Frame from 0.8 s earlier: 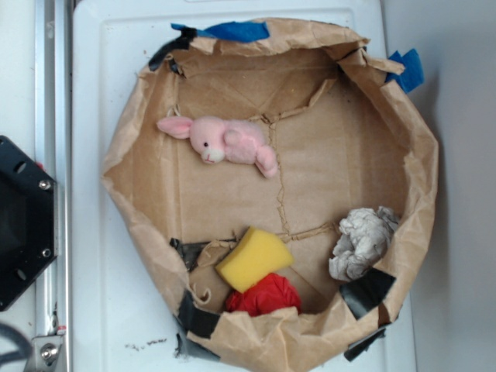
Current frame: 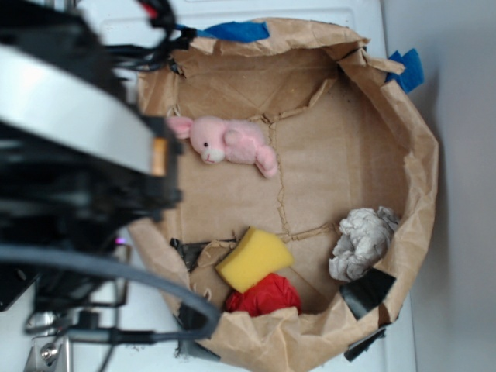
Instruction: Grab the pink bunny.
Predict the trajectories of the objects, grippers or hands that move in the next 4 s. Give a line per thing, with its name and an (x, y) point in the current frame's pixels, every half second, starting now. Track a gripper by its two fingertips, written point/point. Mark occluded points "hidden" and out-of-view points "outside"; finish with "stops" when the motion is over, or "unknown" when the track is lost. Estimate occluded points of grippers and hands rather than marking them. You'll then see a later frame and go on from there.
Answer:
pink plush bunny: (224, 143) (224, 143) (225, 142) (226, 142) (227, 141) (228, 142) (227, 143) (226, 143) (220, 157)
robot's right gripper: (129, 156)/(114, 272) (188, 136)/(152, 235) (225, 122)/(183, 198) (246, 137)/(207, 196) (256, 137)/(218, 191) (252, 140)/(219, 194) (247, 149)/(224, 188) (247, 150)/(225, 187) (240, 159)/(221, 196)

